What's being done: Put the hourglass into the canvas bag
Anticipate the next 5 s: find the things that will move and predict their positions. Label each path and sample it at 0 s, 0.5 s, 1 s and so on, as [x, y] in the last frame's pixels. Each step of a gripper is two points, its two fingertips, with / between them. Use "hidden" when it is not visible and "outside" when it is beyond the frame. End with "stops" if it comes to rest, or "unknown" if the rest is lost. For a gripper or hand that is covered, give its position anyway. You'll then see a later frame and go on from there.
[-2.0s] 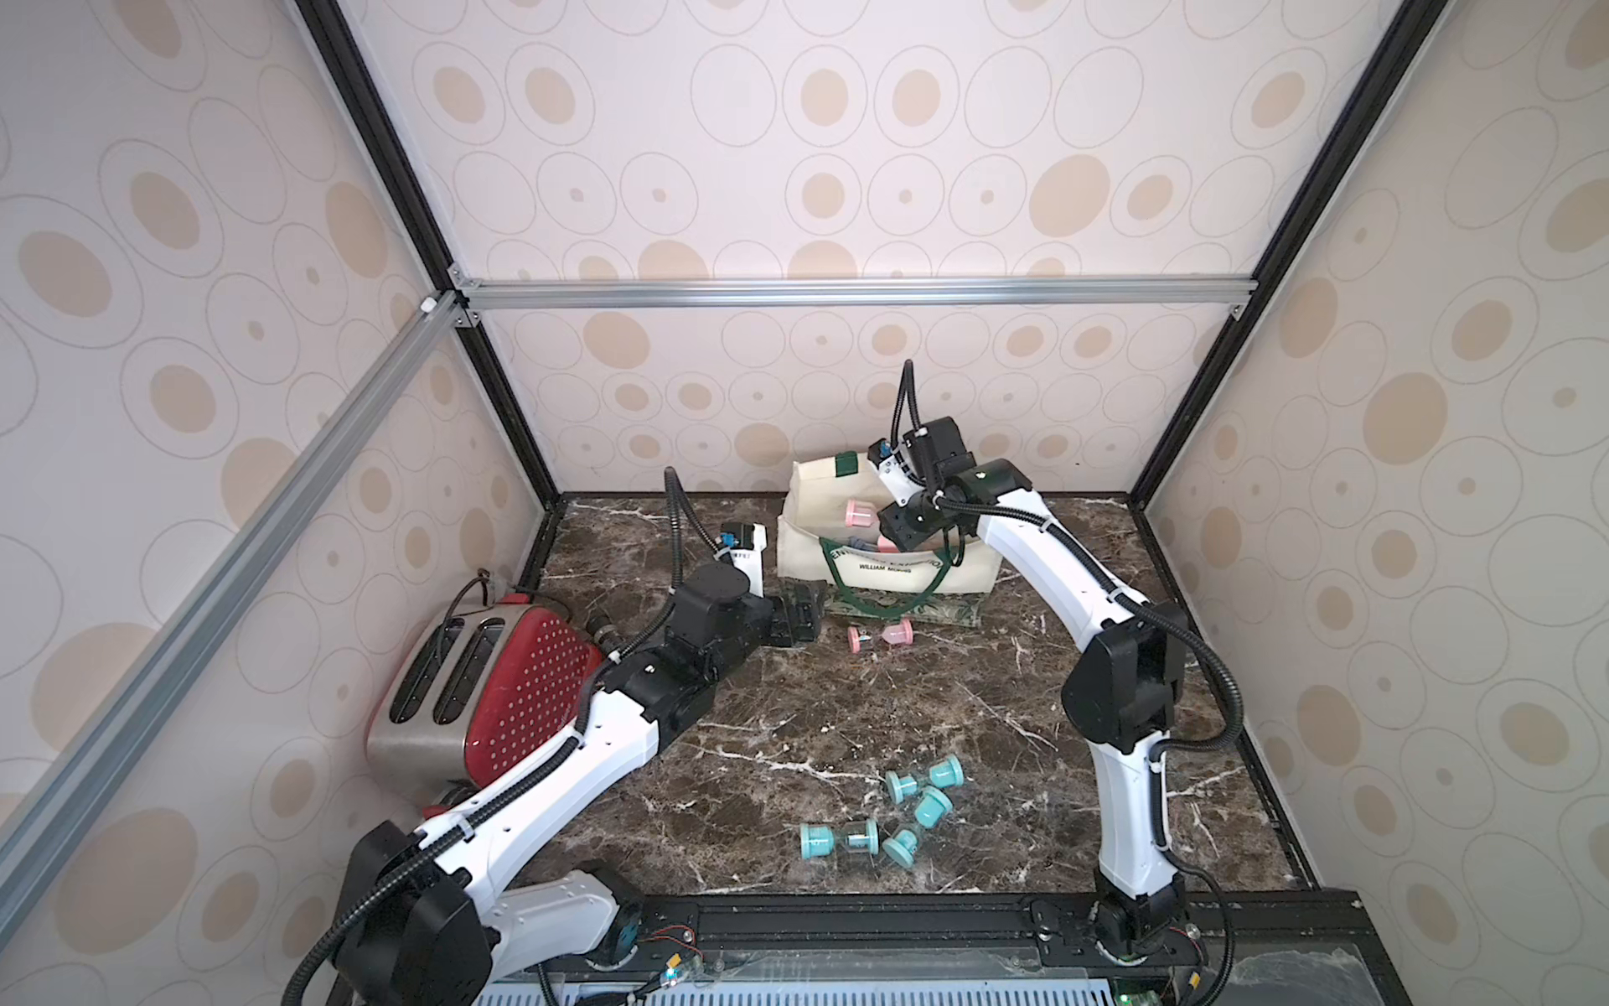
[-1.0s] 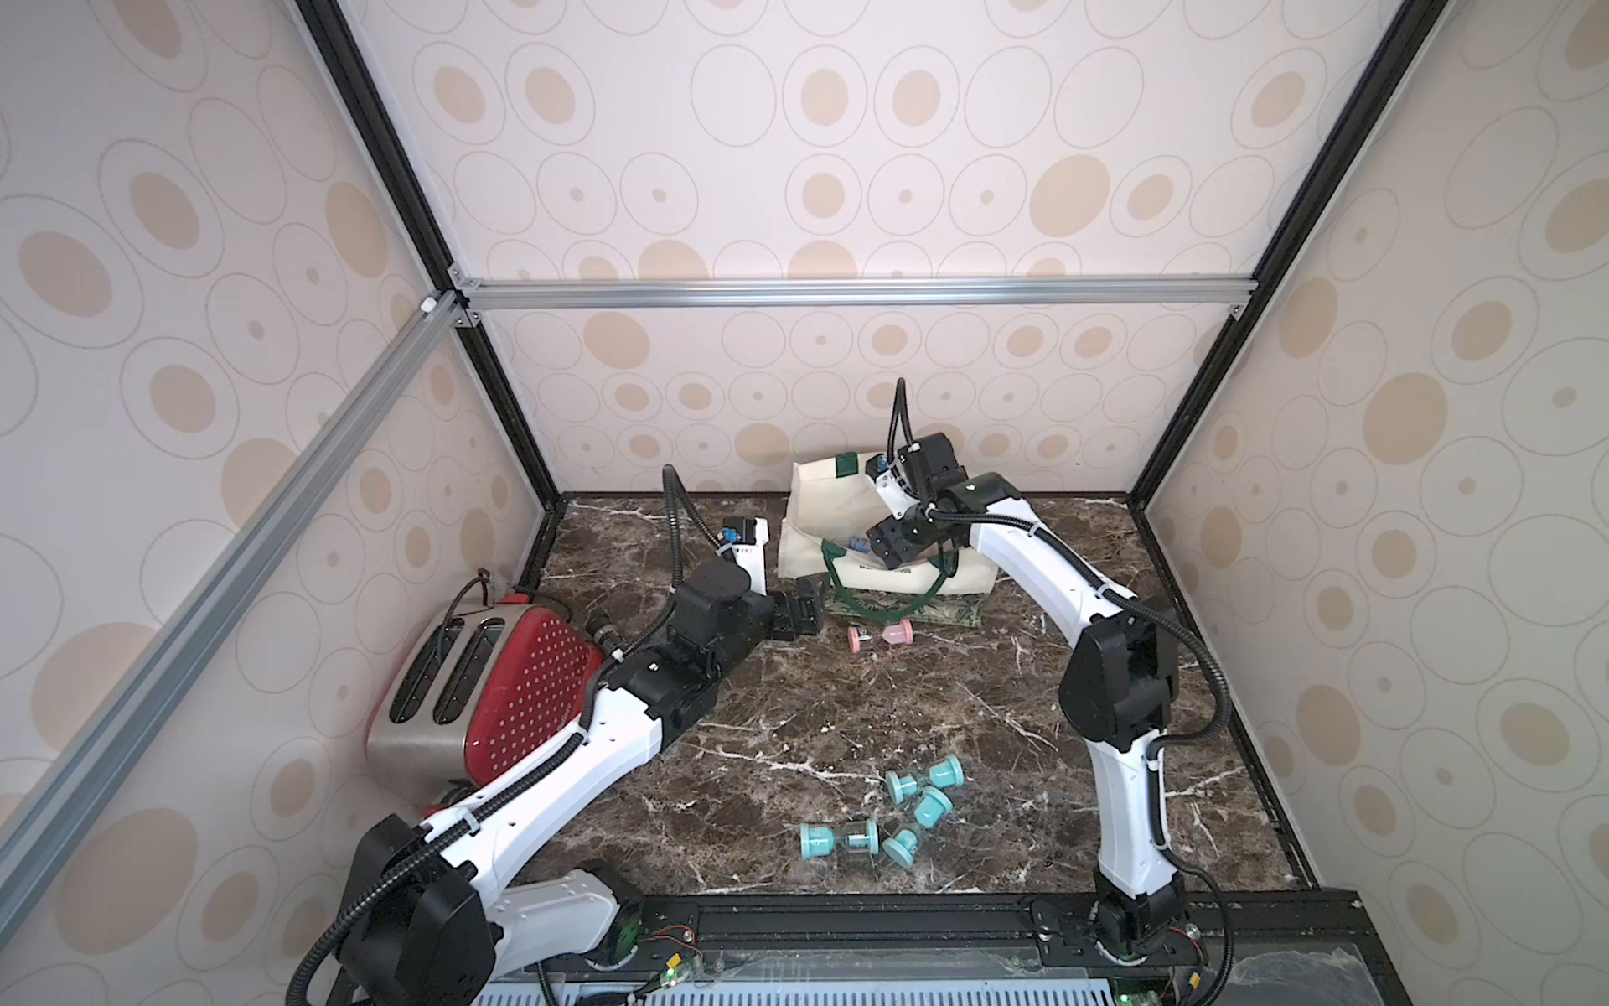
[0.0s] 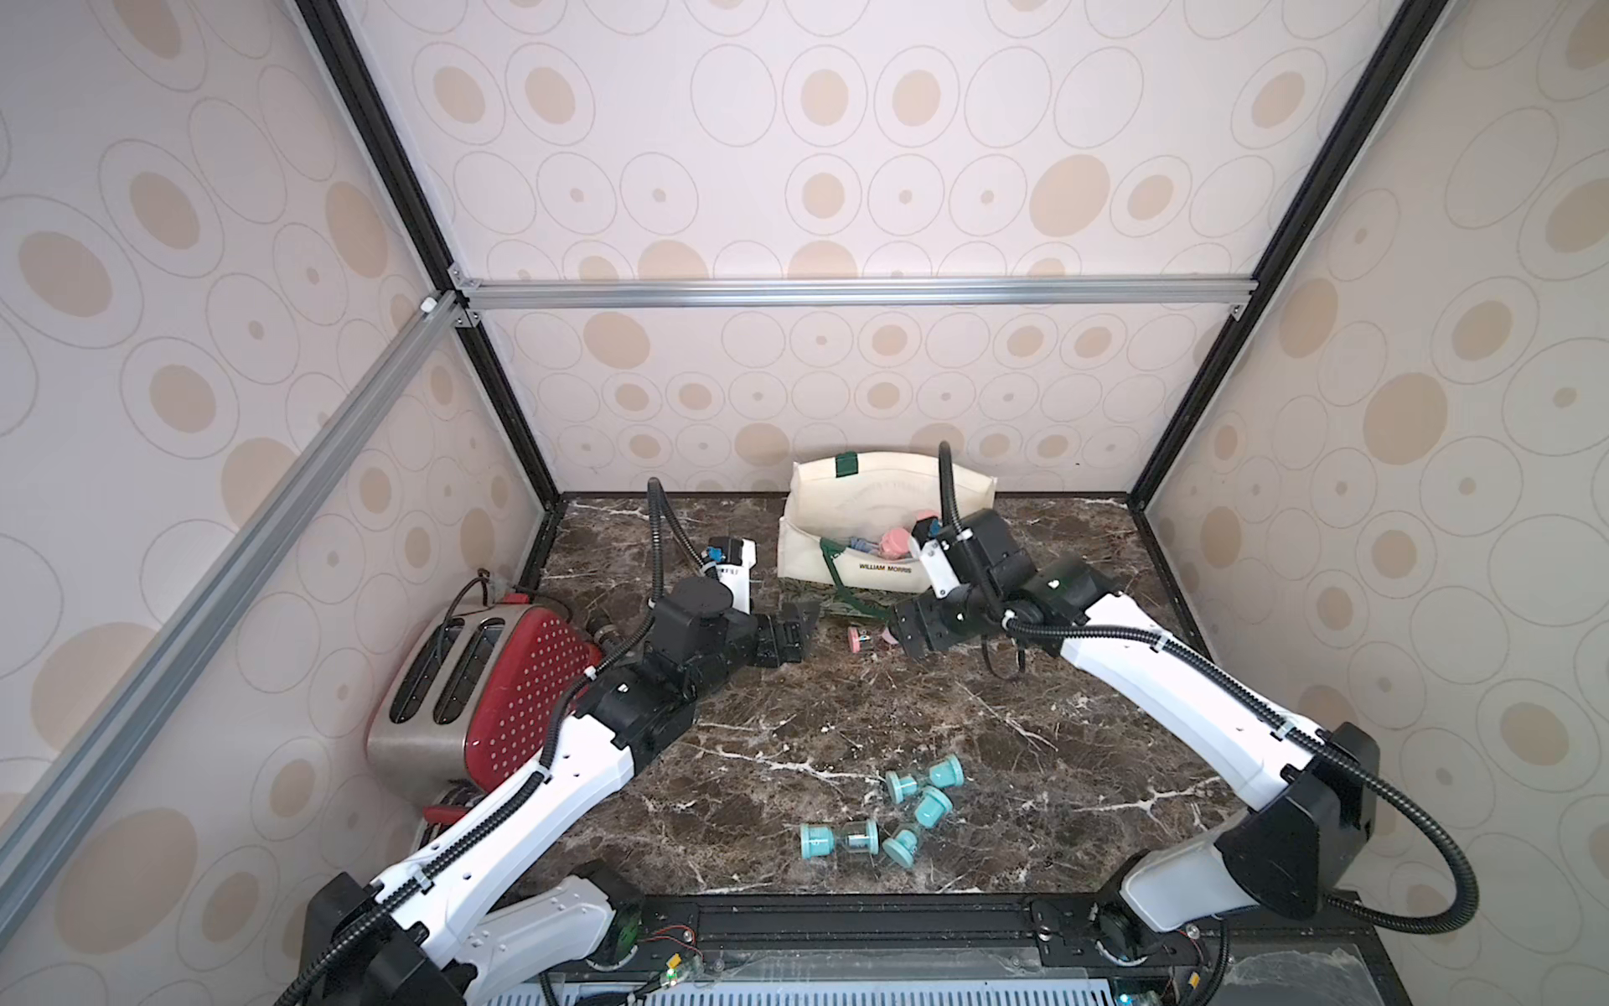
teal hourglass: [923, 780] [923, 780] [911, 776] [892, 770] [872, 765] [875, 767] [872, 765] [849, 746] [849, 750] hidden hidden
robot's left gripper: [754, 603]/[816, 606] [747, 647]/[809, 650] [753, 659]/[813, 663] [750, 659]/[811, 664] [725, 656]/[790, 658] [712, 654]/[778, 656] [702, 654]/[770, 657] stops
robot's right gripper: [893, 626]/[952, 605] [915, 734]/[981, 722] [910, 762]/[977, 774] [891, 763]/[955, 780] [842, 725]/[903, 738] [856, 733]/[922, 747] [839, 752]/[901, 770] [827, 730]/[866, 737] [824, 747]/[869, 748] [837, 771]/[880, 770] [844, 779]/[873, 778]

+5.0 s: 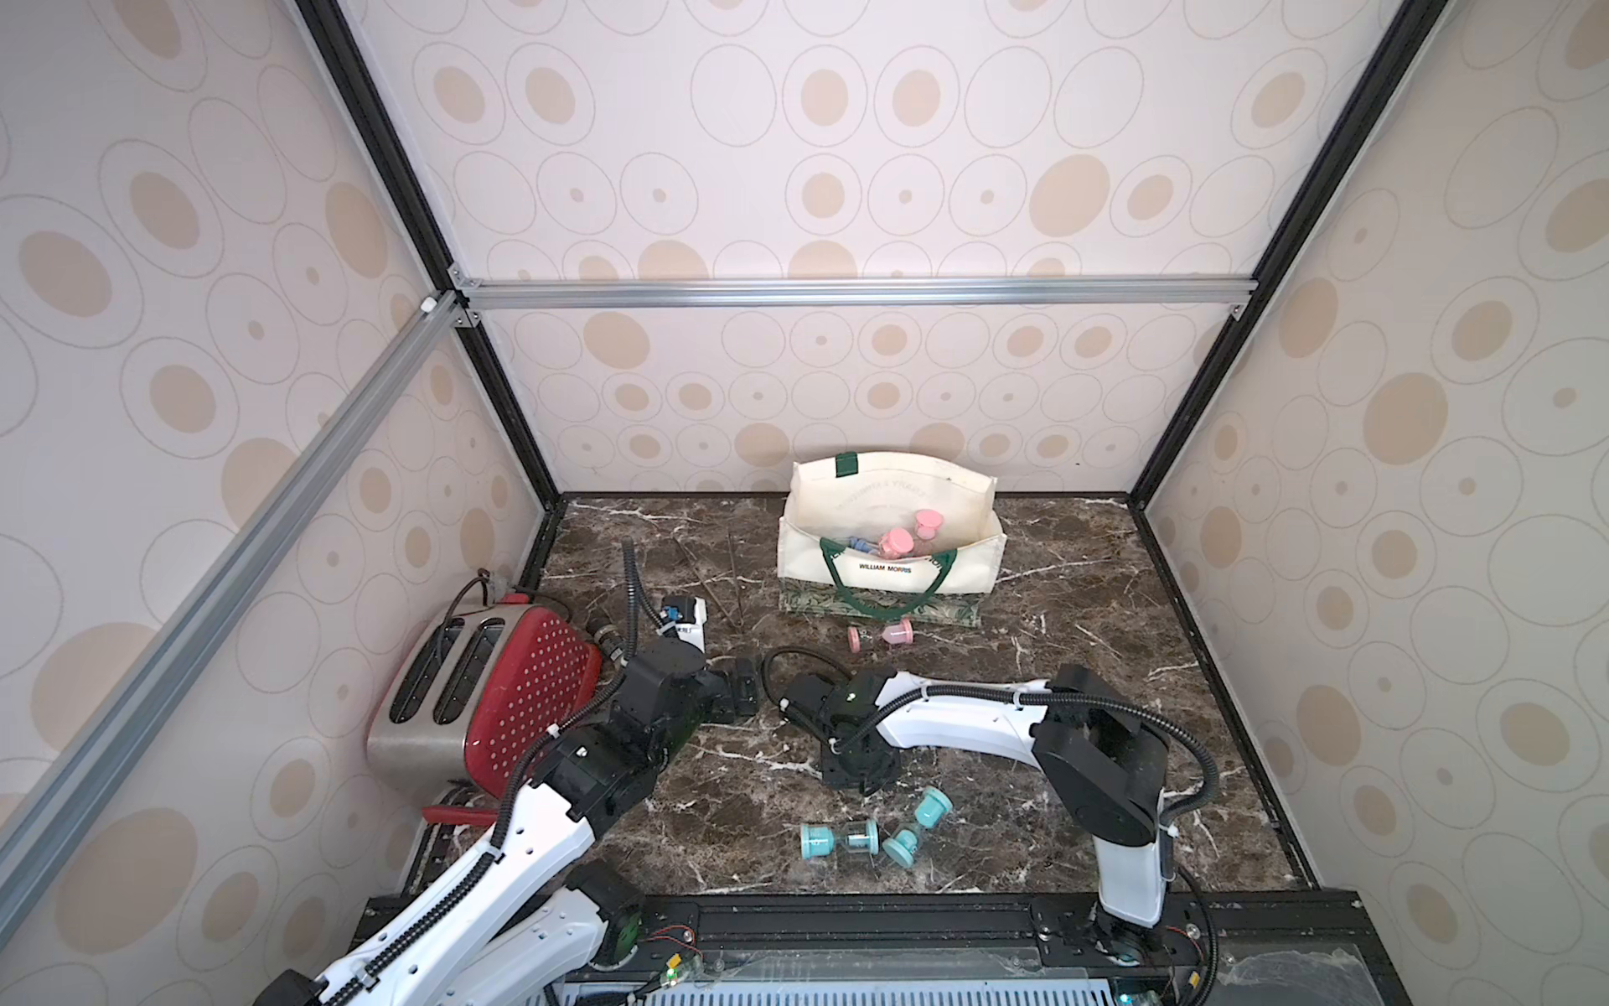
teal hourglass: hidden hidden hidden [880, 551] [875, 508] [870, 518] [870, 538] stops
robot's left gripper: [690, 659]/[758, 659] [693, 659]/[761, 658] [705, 645]/[772, 644] [734, 618]/[799, 617] [752, 605]/[816, 605] [751, 602]/[815, 601] [750, 600]/[813, 599] [747, 597]/[811, 596] [737, 614]/[801, 612] [718, 624]/[783, 619] [710, 625]/[776, 618]
robot's right gripper: [844, 779]/[873, 778] [839, 759]/[869, 756] [843, 717]/[872, 710] [864, 584]/[892, 581] [861, 538]/[886, 536] [863, 550]/[887, 547] [870, 543]/[912, 536] [905, 563]/[958, 555] [880, 662]/[917, 642] [861, 675]/[881, 644] [852, 665]/[865, 632]

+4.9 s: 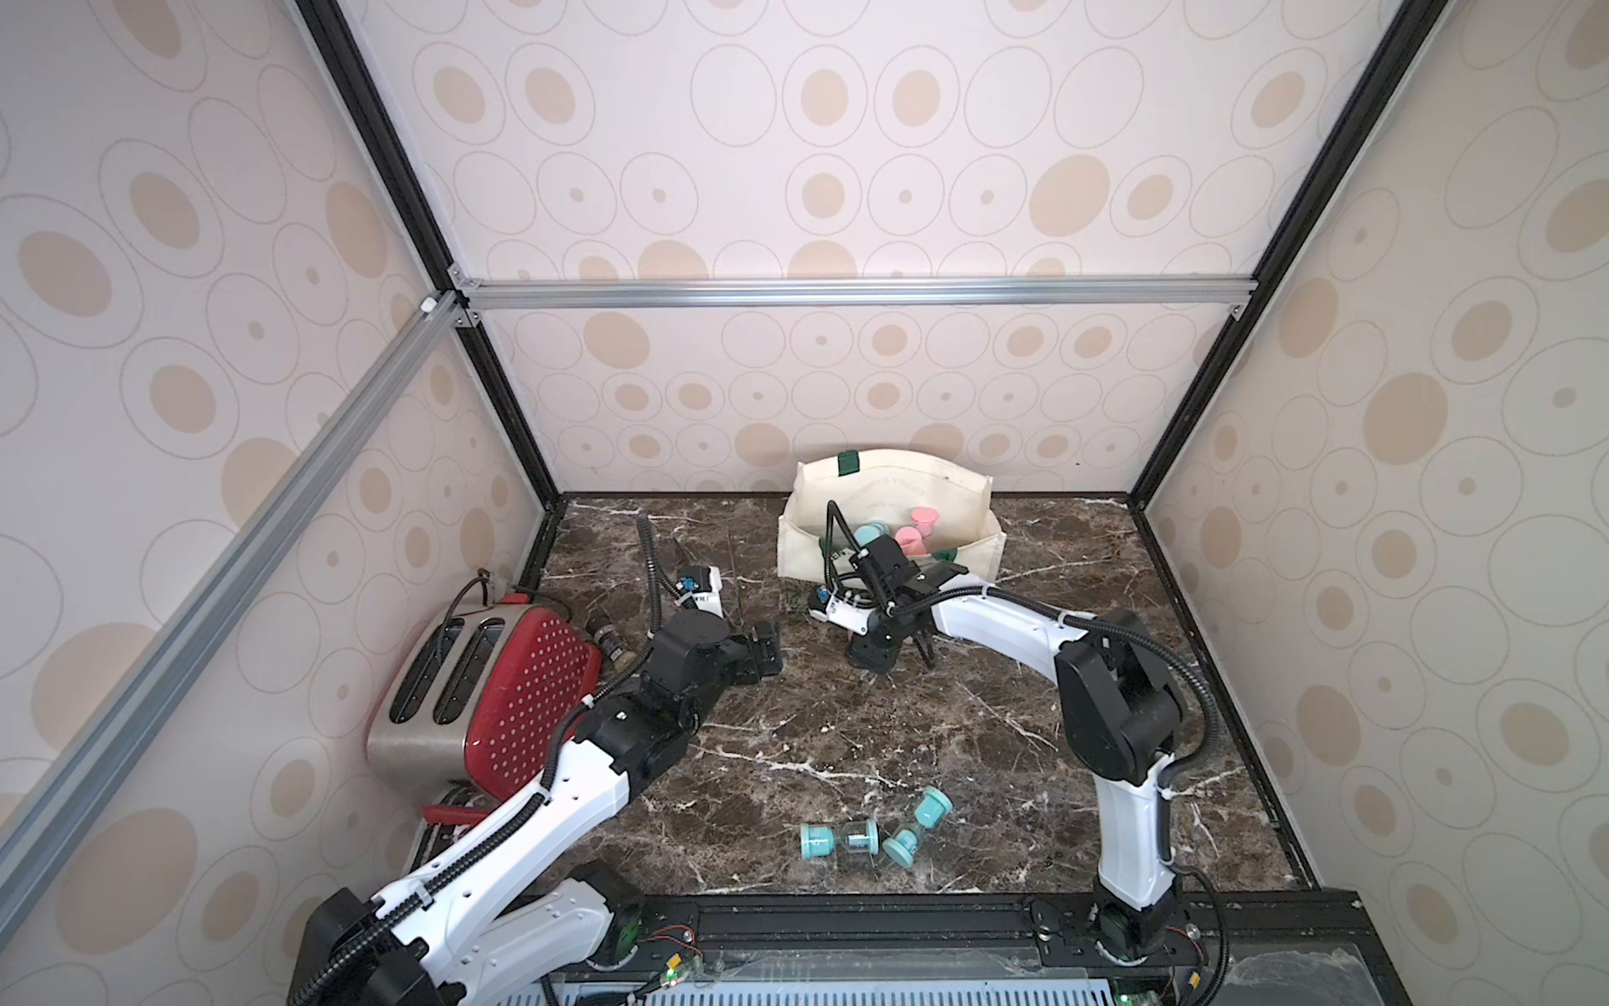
small pink hourglass: hidden hidden hidden hidden [905, 656] [905, 655] [898, 620] [918, 542] [920, 528] hidden [923, 543]
robot's left gripper: [711, 625]/[776, 619] [708, 625]/[774, 618] [708, 625]/[774, 619] [708, 626]/[774, 620] [709, 626]/[775, 619] [708, 616]/[775, 610] [715, 600]/[781, 596] [752, 586]/[816, 586] [769, 582]/[830, 582] [765, 579]/[827, 578] [751, 575]/[815, 574]
robot's right gripper: [852, 665]/[866, 632] [851, 660]/[862, 625] [856, 661]/[864, 629] [859, 658]/[865, 631] [870, 671]/[876, 651] [865, 672]/[874, 650] [850, 618]/[863, 599] [892, 496]/[913, 483] [877, 509]/[896, 496] [877, 536]/[901, 516] [870, 530]/[908, 500]

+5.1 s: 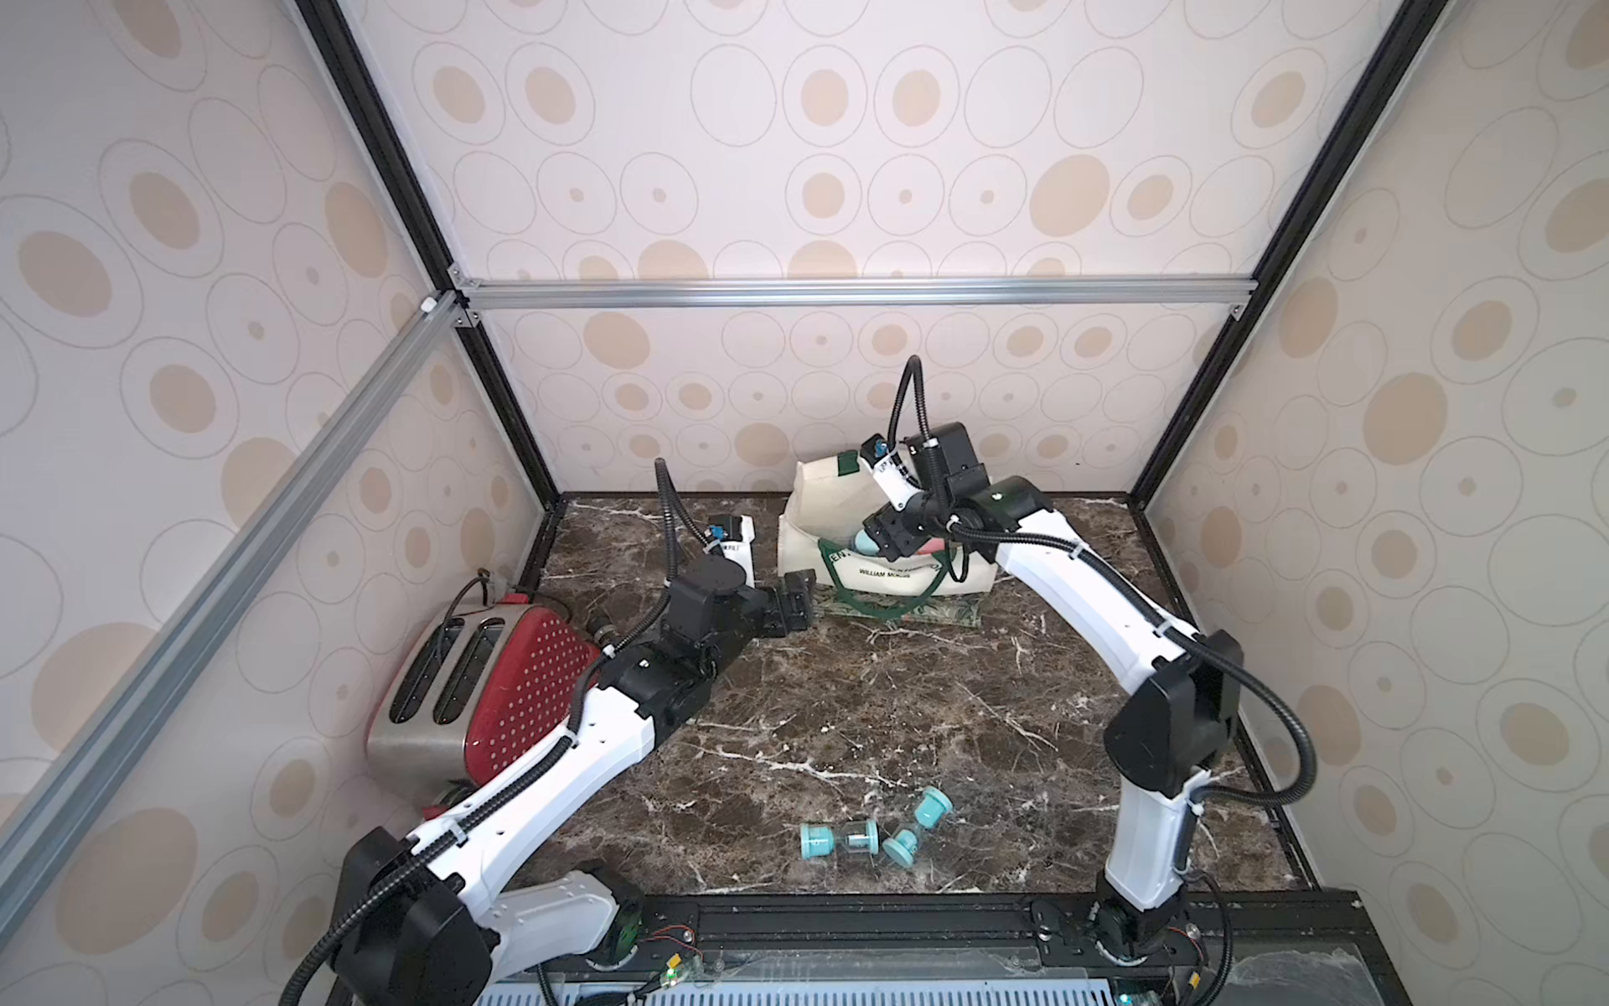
teal hourglass: [840, 837] [840, 837] [840, 837] [840, 837] [840, 837] [840, 837] [840, 834] [848, 797] [854, 680] [877, 570] [887, 519]
robot's left gripper: [747, 576]/[812, 575] [714, 617]/[780, 617] [704, 647]/[770, 647] [688, 661]/[755, 657] [679, 664]/[747, 658] [677, 664]/[745, 657] [677, 663]/[745, 655] [682, 655]/[750, 648] [721, 619]/[784, 613] [760, 584]/[820, 579] [770, 562]/[827, 555]
robot's right gripper: [868, 532]/[907, 501] [845, 671]/[879, 628] [828, 799]/[848, 743] [816, 852]/[828, 796] [810, 861]/[819, 814] [802, 848]/[809, 810] [800, 843]/[805, 813] [808, 812]/[816, 786] [826, 706]/[841, 687] [867, 533]/[887, 524] [867, 498]/[888, 491]

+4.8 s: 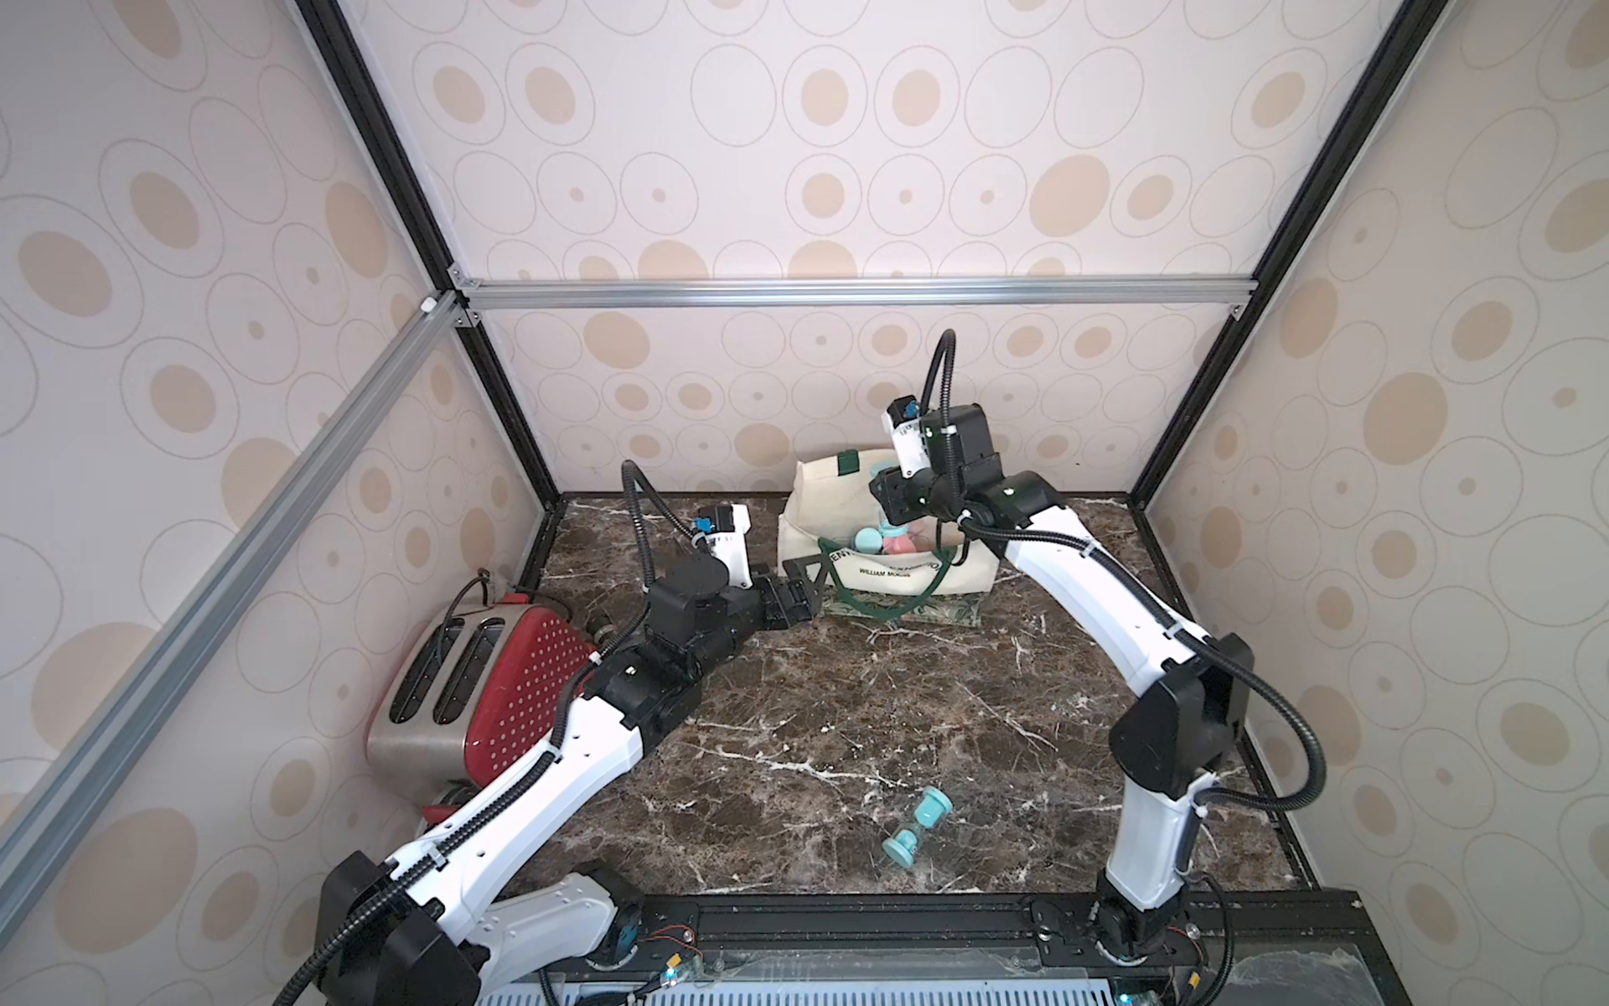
teal hourglass: [918, 827] [918, 827] [918, 827] [918, 827] [918, 827] [918, 827] [918, 827] [918, 827] [918, 825] [916, 810] [920, 705]
robot's left gripper: [768, 566]/[826, 559] [777, 562]/[833, 555] [785, 558]/[841, 550] [777, 558]/[833, 549] [766, 612]/[823, 616] [754, 642]/[811, 655] [752, 658]/[809, 671] [752, 666]/[809, 678] [753, 669]/[810, 680] [753, 670]/[809, 680] [747, 652]/[806, 661]
robot's right gripper: [873, 487]/[894, 480] [865, 520]/[884, 512] [865, 531]/[902, 515] [883, 519]/[944, 508] [889, 654]/[958, 649] [915, 770]/[989, 784] [923, 798]/[979, 828] [908, 801]/[950, 830] [916, 808]/[942, 825] [904, 792]/[928, 804] [905, 695]/[929, 705]

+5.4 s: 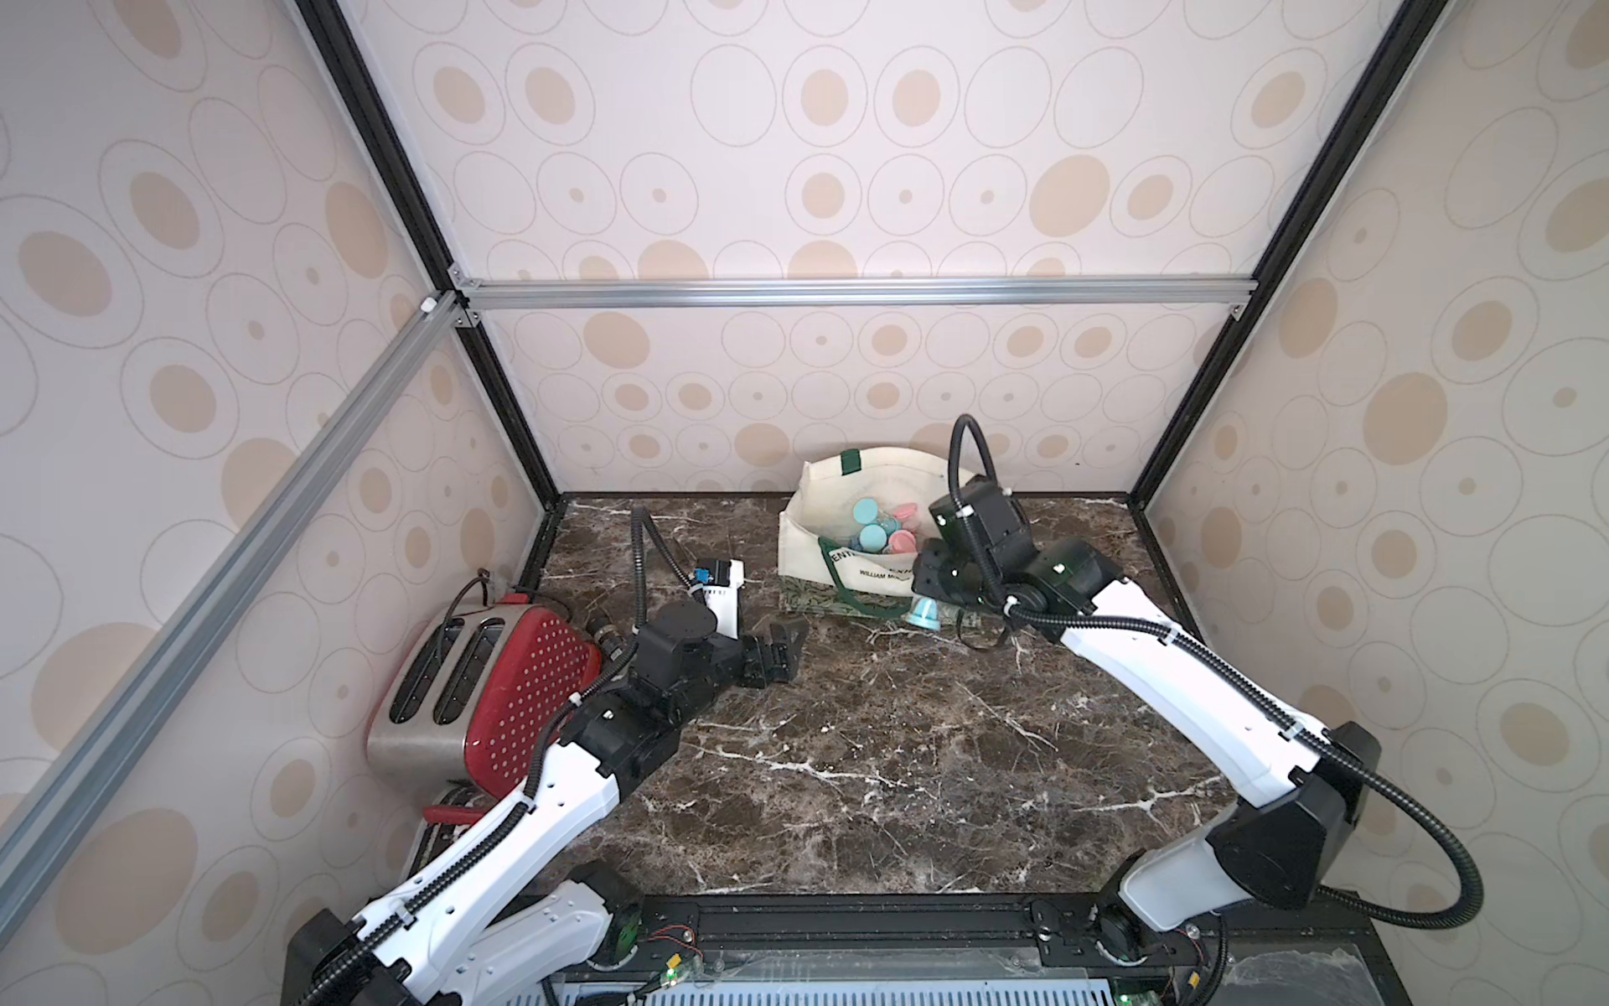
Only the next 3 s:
teal hourglass: [930, 591] [901, 553] [877, 524] [876, 530] stops
robot's left gripper: [743, 619]/[805, 625] [749, 603]/[810, 602] [748, 607]/[809, 604] [738, 604]/[801, 600] [658, 594]/[727, 583] [598, 647]/[664, 639] [610, 635]/[676, 634]
robot's right gripper: [919, 564]/[943, 572] [893, 491]/[916, 495] [879, 525]/[901, 526] [874, 516]/[927, 516] [1011, 489]/[1083, 500] [1070, 653]/[1139, 666] [1014, 633]/[1076, 631]

